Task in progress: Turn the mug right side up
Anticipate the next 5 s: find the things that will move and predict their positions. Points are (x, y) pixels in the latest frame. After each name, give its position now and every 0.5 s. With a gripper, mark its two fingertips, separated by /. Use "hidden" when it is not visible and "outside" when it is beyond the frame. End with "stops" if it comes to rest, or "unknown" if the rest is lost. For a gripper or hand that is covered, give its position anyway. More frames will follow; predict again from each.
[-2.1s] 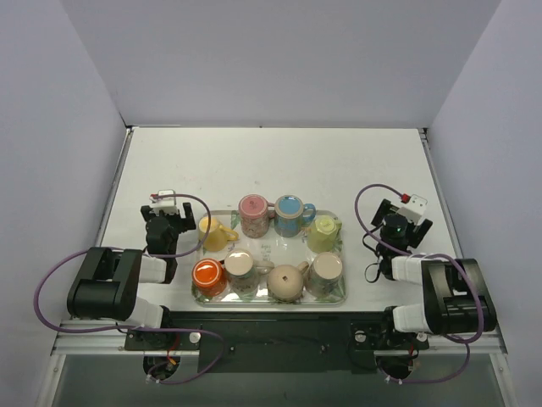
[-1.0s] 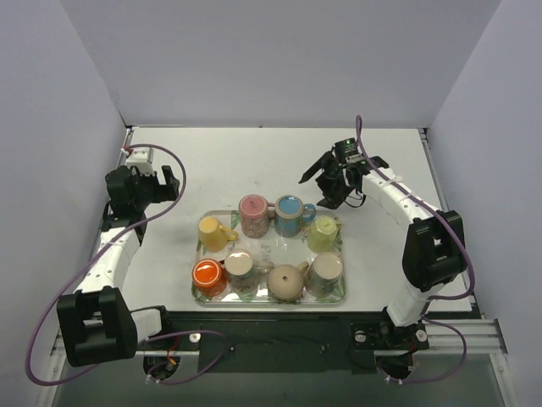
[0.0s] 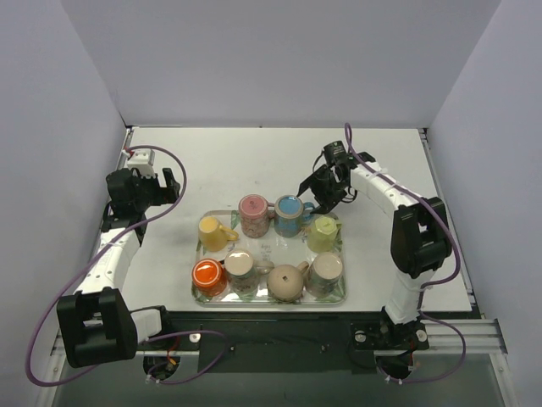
blue mug: (290, 216) (292, 217) (291, 214) (291, 210) (295, 206) (290, 200) (285, 202) (274, 187) (225, 178) (145, 190) (148, 192)
robot's left gripper: (151, 185)/(179, 185) (152, 186)/(179, 186) (152, 186)/(179, 187) (165, 184)/(190, 189) (219, 185)/(236, 201) (258, 190)/(267, 200) (275, 187)/(275, 193) (274, 199)/(274, 199) (223, 166)/(225, 167) (148, 193)/(150, 194) (156, 193)/(157, 193)
robot's right gripper: (299, 197)/(309, 210) (300, 202)/(304, 208) (298, 199)/(300, 202) (290, 190)/(293, 191) (296, 187)/(298, 187) (291, 186)/(293, 185) (287, 189)/(289, 188) (289, 189)/(291, 187) (309, 165)/(337, 165) (340, 162)/(368, 172) (297, 178)/(317, 192)

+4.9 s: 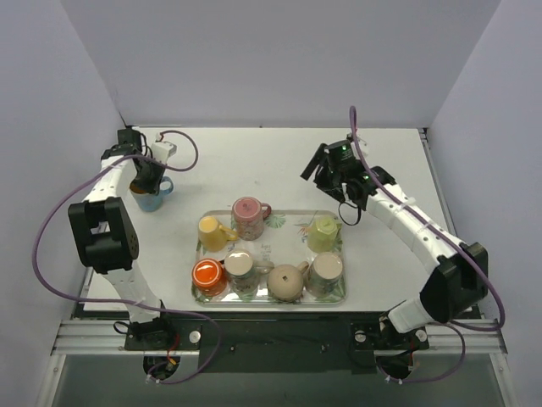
pink mug: (250, 218) (250, 218) (253, 220) (257, 222) (265, 211) (267, 202) (260, 213) (243, 203) (226, 192) (202, 182) (196, 183)
robot's left gripper: (156, 193)/(157, 193) (145, 180)/(166, 190) (154, 169)/(176, 183) (177, 174)/(197, 191) (196, 177)/(213, 194) (212, 174)/(222, 195) (231, 175)/(233, 210) (255, 203)/(251, 232) (249, 215)/(249, 219) (191, 181)/(195, 183) (204, 189)/(207, 190)
robot's right gripper: (304, 175)/(325, 189) (263, 197)/(276, 213) (253, 203)/(259, 211) (253, 203)/(253, 204) (254, 189)/(254, 189) (251, 185)/(251, 185) (247, 225)/(247, 224) (249, 231)/(249, 231) (259, 219)/(261, 205) (276, 182)/(299, 169) (305, 180)/(334, 178)

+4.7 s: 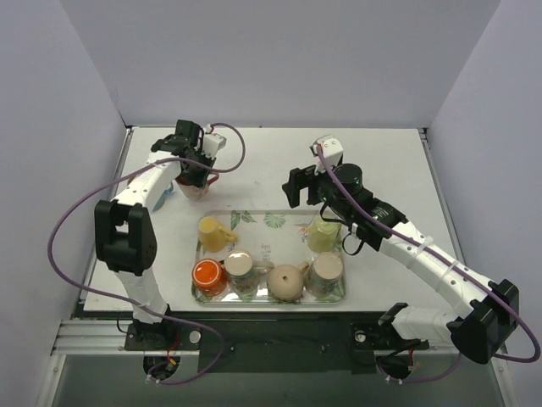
yellow mug: (215, 233) (215, 233) (215, 233) (215, 233) (215, 232) (214, 230) (215, 227) (233, 221) (247, 211) (254, 203) (256, 205)
robot's left gripper: (201, 185)/(204, 186) (206, 187)/(209, 188) (195, 166)/(214, 174) (184, 176)/(204, 186) (174, 174)/(196, 184) (174, 174)/(196, 184) (174, 174)/(196, 184) (178, 176)/(199, 186) (186, 165)/(204, 177) (210, 171)/(218, 192) (242, 188)/(243, 214)
robot's right gripper: (285, 184)/(311, 174) (311, 179)/(339, 181) (280, 198)/(304, 205) (228, 204)/(242, 221) (217, 210)/(226, 230) (226, 211)/(232, 224) (224, 215)/(225, 218) (221, 208)/(221, 208) (235, 199)/(236, 199) (240, 206)/(240, 206) (242, 215)/(242, 215)

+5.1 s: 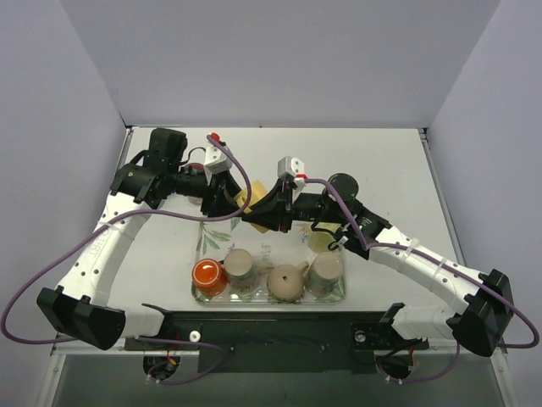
yellow mug: (257, 206) (232, 210) (183, 220) (142, 228) stops
light green mug: (324, 233) (324, 233) (324, 233) (324, 233) (324, 233) (324, 233) (324, 233) (320, 233) (319, 232) (314, 211) (302, 202)
robot's left gripper: (248, 199)/(248, 213) (232, 196)/(233, 198) (149, 233)/(150, 234) (150, 234)/(152, 235) (140, 216)/(158, 224) (154, 200)/(173, 209) (159, 196)/(179, 204) (155, 198)/(175, 207) (156, 200)/(176, 209) (174, 190)/(192, 201) (228, 178)/(240, 197)
robot's right gripper: (243, 216)/(243, 215) (252, 200)/(267, 177) (276, 189)/(303, 178) (276, 190)/(304, 190) (285, 207)/(308, 220) (338, 187)/(366, 201) (335, 216)/(353, 236) (322, 217)/(332, 230) (319, 218)/(320, 219) (309, 188)/(310, 189) (294, 181)/(295, 181)

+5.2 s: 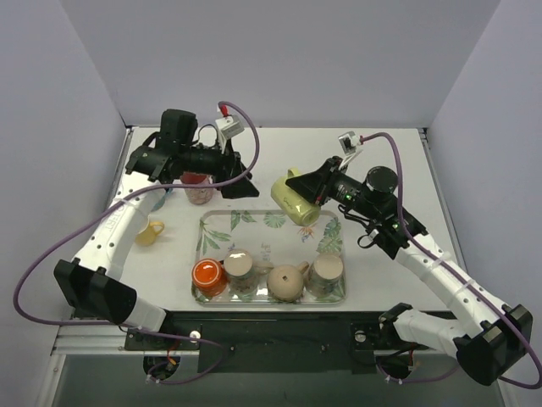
light green mug: (296, 199) (259, 199) (222, 198) (189, 201) (179, 219) stops
tall cream patterned mug: (324, 274) (324, 274) (324, 274) (324, 274) (324, 274) (324, 274) (325, 274) (330, 276) (339, 266) (338, 247) (322, 225)
robot's left gripper: (252, 177)/(260, 193) (283, 192)/(284, 198) (258, 186)/(259, 187) (187, 208)/(189, 209) (184, 224)/(186, 225) (176, 210)/(195, 221) (177, 196)/(197, 208) (179, 199)/(199, 211) (200, 193)/(217, 208) (234, 198)/(246, 218) (288, 195)/(294, 210)
robot's right gripper: (288, 180)/(289, 180) (285, 180)/(285, 179) (286, 178)/(304, 173) (301, 183)/(323, 184) (314, 185)/(341, 192) (334, 204)/(354, 218) (323, 254)/(342, 268) (323, 259)/(324, 260) (329, 242)/(331, 242) (327, 227)/(329, 226) (313, 208)/(315, 206)

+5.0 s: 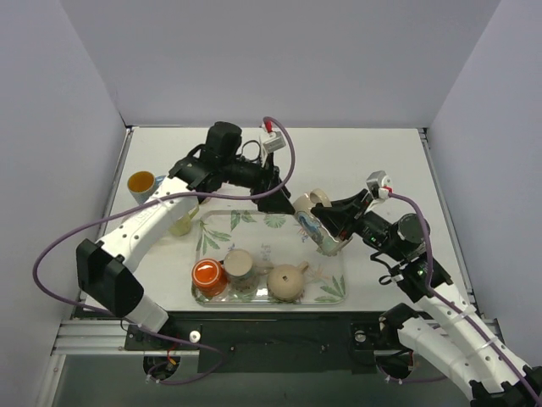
tall cream patterned mug: (321, 223) (315, 221) (265, 164) (249, 173) (244, 176) stops
round tan mug: (286, 282) (286, 282) (286, 282) (286, 282) (286, 282) (286, 282) (286, 283) (294, 275) (301, 257) (303, 253) (303, 248)
robot's left gripper: (290, 196)/(296, 211) (303, 218)/(303, 219) (268, 170)/(270, 172) (252, 179)/(254, 181) (244, 166)/(257, 182) (228, 154)/(245, 173) (226, 163)/(243, 182) (232, 165)/(248, 185) (260, 198)/(269, 218) (284, 225)/(286, 247) (295, 234)/(298, 251)
robot's right gripper: (313, 207)/(315, 205) (316, 202)/(318, 199) (335, 201)/(356, 199) (335, 206)/(363, 206) (323, 222)/(344, 230) (297, 257)/(314, 267) (292, 264)/(294, 266) (294, 253)/(296, 253) (305, 241)/(307, 241) (305, 242)/(307, 240) (306, 235)/(307, 234)

